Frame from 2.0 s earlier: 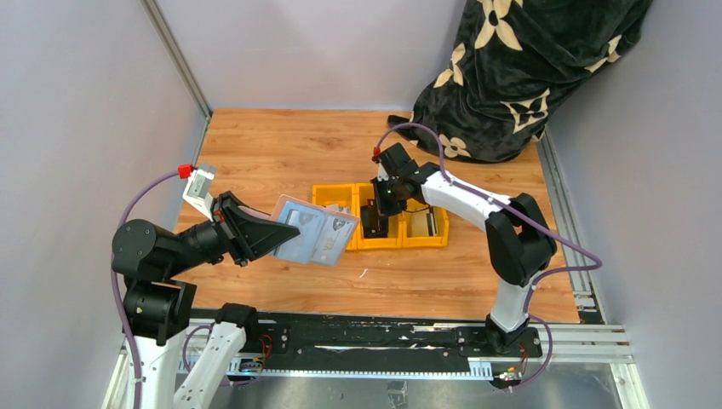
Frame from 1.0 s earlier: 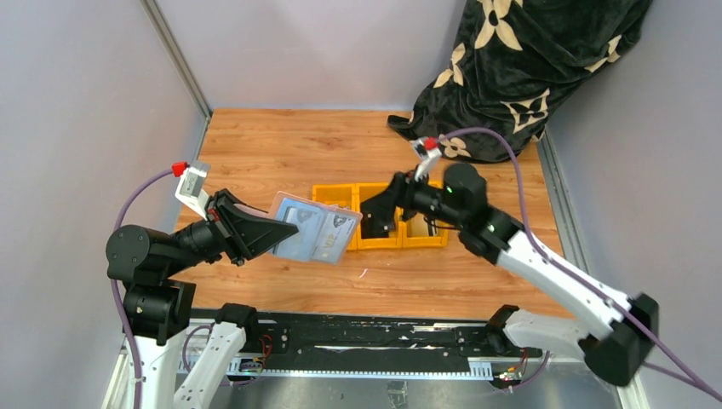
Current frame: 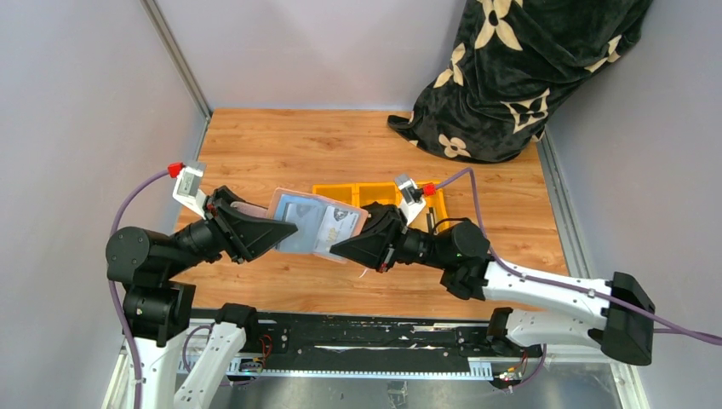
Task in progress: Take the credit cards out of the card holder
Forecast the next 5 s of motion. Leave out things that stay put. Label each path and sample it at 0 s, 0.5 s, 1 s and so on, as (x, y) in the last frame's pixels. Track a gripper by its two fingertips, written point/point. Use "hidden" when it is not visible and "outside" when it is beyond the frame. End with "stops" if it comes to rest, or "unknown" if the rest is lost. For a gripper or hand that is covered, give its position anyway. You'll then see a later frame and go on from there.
pink card holder with blue sleeves: (316, 225) (307, 249) (298, 282) (291, 282) (285, 281) (293, 268) (299, 255) (309, 248) (319, 269) (323, 273) (320, 262)
silver-white credit card: (298, 223) hidden hidden hidden hidden hidden (301, 238) (304, 243) (306, 260) (307, 262) (306, 249)
robot's left gripper: (294, 217)/(296, 227) (269, 204)/(289, 242) (295, 236)/(303, 279) (301, 269)/(302, 292) (299, 272)/(299, 272) (296, 244)/(296, 244) (294, 244)/(294, 244) (308, 239)/(308, 260) (308, 268)/(308, 283) (308, 273)/(308, 273) (307, 261)/(307, 261)
robot's right gripper: (331, 246)/(331, 246) (336, 243)/(336, 243) (328, 279)/(328, 279) (318, 283)/(318, 283) (318, 287)/(320, 274) (315, 271)/(318, 248) (313, 245)/(313, 245) (316, 245)/(316, 245) (316, 267)/(316, 267) (313, 285)/(314, 262) (340, 272)/(339, 269)

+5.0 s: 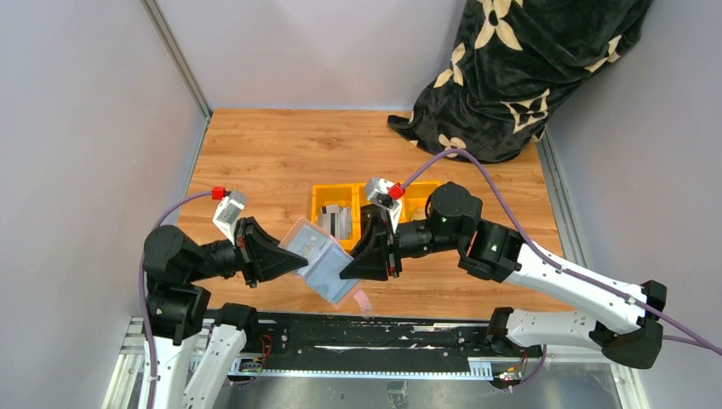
pink card holder with blue sleeves: (320, 262) (318, 257) (322, 264) (324, 271) (322, 250) (319, 239) (318, 237) (311, 241) stops
silver-white credit card: (307, 249) (299, 250) (302, 261) (306, 272) (305, 255) (304, 247) (302, 245) (297, 247) (302, 248) (308, 250) (315, 253)
robot's left gripper: (307, 261)/(307, 261) (308, 253)/(308, 263) (310, 265)/(309, 276) (310, 269)/(310, 271) (309, 253)/(309, 253) (308, 243)/(308, 243) (307, 243)/(307, 243) (305, 242)/(306, 248) (306, 252)/(305, 254) stops
robot's right gripper: (340, 274)/(339, 269) (338, 261)/(338, 260) (341, 266)/(341, 265) (343, 270)/(343, 269) (353, 239)/(362, 219) (320, 267)/(324, 254) (316, 263)/(317, 252) (307, 253)/(307, 253) (311, 251)/(311, 251) (318, 257)/(317, 252) (321, 257)/(321, 257)

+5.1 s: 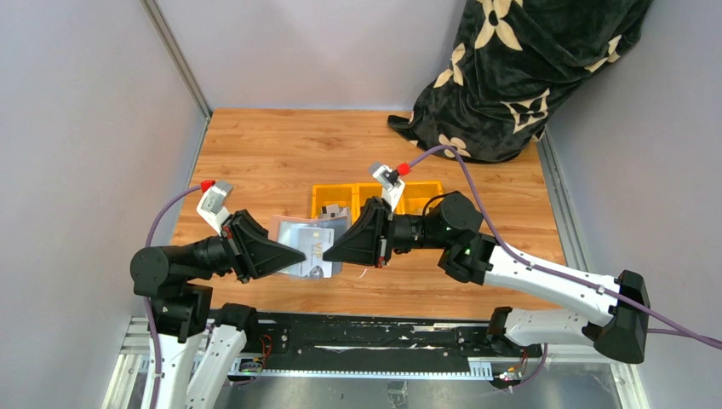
pink card holder with blue sleeves: (311, 245) (311, 245) (309, 246) (305, 248) (301, 250) (298, 251) stops
silver-white credit card: (316, 253) (322, 251) (327, 244) (330, 232) (333, 219) (335, 213) (334, 219) stops
robot's left gripper: (304, 253)/(304, 254) (304, 252)/(304, 253) (302, 247)/(302, 248) (296, 248)/(296, 250) (292, 258)/(292, 259) stops
robot's right gripper: (323, 257)/(323, 257) (325, 258)/(324, 257) (355, 236)/(355, 236) (376, 211)/(376, 211) (332, 220)/(332, 220) (327, 221)/(327, 221) (321, 197)/(341, 194) (344, 255)/(342, 235) (346, 268)/(338, 247) (342, 251)/(341, 246) (336, 256)/(334, 250)

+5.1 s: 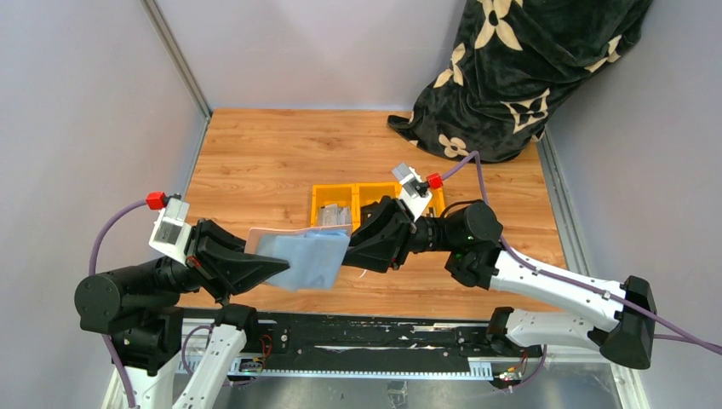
pink card holder with blue sleeves: (298, 256) (301, 262) (306, 268) (304, 268) (303, 264) (300, 260) (296, 257) (278, 248) (261, 243) stops
robot's left gripper: (288, 260)/(288, 261) (289, 260)/(289, 261) (289, 261)/(289, 262) (288, 261)/(288, 262) (288, 260)/(288, 261) (287, 259)/(287, 261) (287, 252)/(287, 260) (277, 229)/(294, 267) (272, 233)/(289, 260) (267, 232)/(282, 252) (276, 244)/(288, 265)
robot's right gripper: (336, 260)/(332, 251) (336, 286)/(328, 268) (335, 291)/(332, 287) (347, 313)/(337, 293) (335, 289)/(333, 281) (334, 284)/(334, 282) (324, 276)/(324, 275) (297, 253)/(297, 252) (286, 256)/(286, 255) (288, 257)/(289, 256) (300, 260)/(305, 250)

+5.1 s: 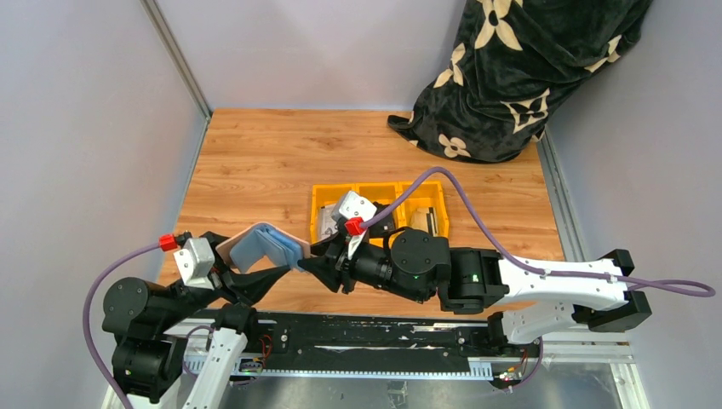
pink card holder with blue sleeves: (263, 249) (265, 250) (270, 254) (286, 260) (304, 268) (330, 285) (308, 315) (305, 307) (304, 297) (302, 289) (308, 280)
robot's left gripper: (277, 244)/(288, 265) (281, 247)/(290, 269) (282, 252)/(291, 275) (285, 260)/(291, 284) (284, 248)/(297, 285) (291, 258)/(301, 291) (294, 265)/(301, 298) (287, 270)/(297, 310) (282, 263)/(297, 311) (286, 266)/(295, 308) (291, 266)/(291, 266)
robot's right gripper: (298, 261)/(305, 249) (289, 275)/(301, 250) (289, 259)/(298, 244) (282, 262)/(292, 246) (276, 247)/(288, 232) (297, 254)/(308, 239) (274, 269)/(281, 251) (250, 277)/(258, 258) (269, 250)/(279, 232) (258, 244)/(269, 227) (247, 244)/(259, 227)

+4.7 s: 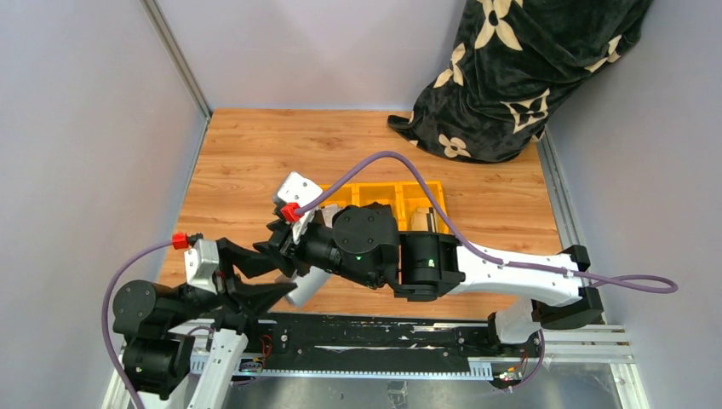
pink card holder with blue sleeves: (305, 282) (310, 279) (311, 281) (311, 283) (311, 280) (310, 279) (307, 279) (317, 266) (311, 262) (294, 264) (294, 246)
robot's left gripper: (289, 260)/(296, 284) (292, 271)/(292, 271) (292, 277)/(292, 277) (291, 276)/(291, 276) (290, 275)/(290, 275) (289, 276)/(289, 276) (289, 275)/(289, 275) (288, 254)/(289, 293) (285, 260)/(287, 292) (288, 265)/(288, 265) (284, 240)/(284, 240)
robot's right gripper: (255, 243)/(266, 226) (250, 251)/(267, 222) (316, 268)/(320, 223) (336, 303)/(332, 257) (338, 299)/(334, 263) (329, 274)/(329, 272) (318, 279)/(317, 273) (327, 262)/(327, 262) (307, 269)/(307, 269) (303, 285)/(301, 273) (332, 291)/(331, 286)

